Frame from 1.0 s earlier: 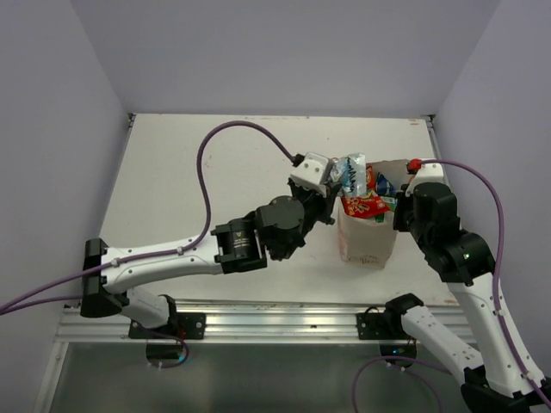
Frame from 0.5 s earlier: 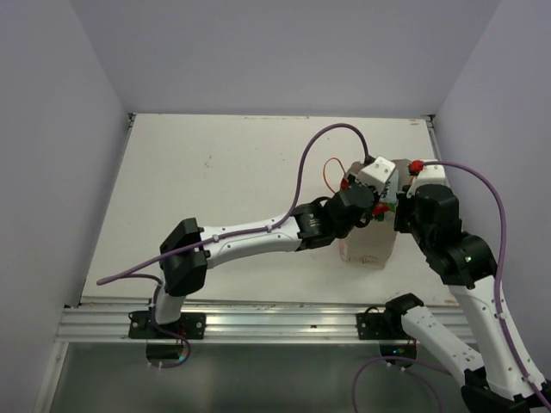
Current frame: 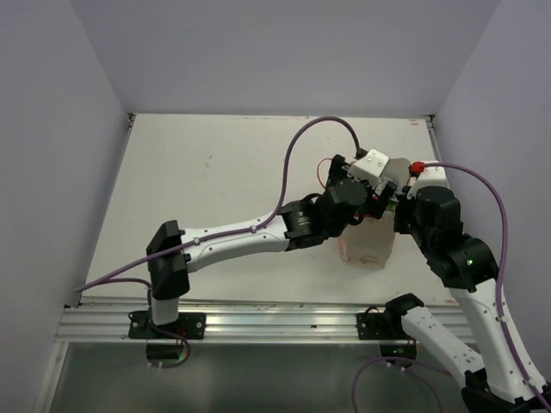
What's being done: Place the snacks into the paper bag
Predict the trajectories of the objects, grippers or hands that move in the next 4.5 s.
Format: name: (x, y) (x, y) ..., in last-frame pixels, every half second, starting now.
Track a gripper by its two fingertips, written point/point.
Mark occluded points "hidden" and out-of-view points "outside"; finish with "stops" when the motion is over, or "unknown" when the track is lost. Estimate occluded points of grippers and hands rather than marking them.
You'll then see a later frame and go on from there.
silver and blue snack packet: hidden (386, 187) (386, 187) (386, 187) hidden hidden (300, 178) (297, 177) (295, 181) (297, 182)
paper bag with orange handles: (371, 215) (371, 215) (371, 215) (370, 214) (357, 212) (309, 211) (289, 211) stops
red snack packet: (364, 197) (364, 196) (364, 195) (366, 194) (357, 189) (309, 186) (286, 190) (282, 191) stops
robot's left gripper: (352, 172)/(385, 189) (299, 172)/(334, 183) (321, 191)/(351, 204) (348, 196)/(348, 196) (332, 190)/(332, 190) (291, 193)/(291, 193) (265, 198)/(265, 198) (261, 201)/(267, 201) (211, 168)/(250, 164) (141, 179)/(177, 165)
robot's right gripper: (398, 208)/(398, 208) (398, 208)/(398, 208) (398, 208)/(398, 208) (396, 207)/(396, 207) (376, 200)/(376, 200) (326, 198)/(326, 198) (310, 201)/(310, 201) (307, 204)/(313, 201) (315, 185)/(344, 176) (383, 192)/(417, 193)

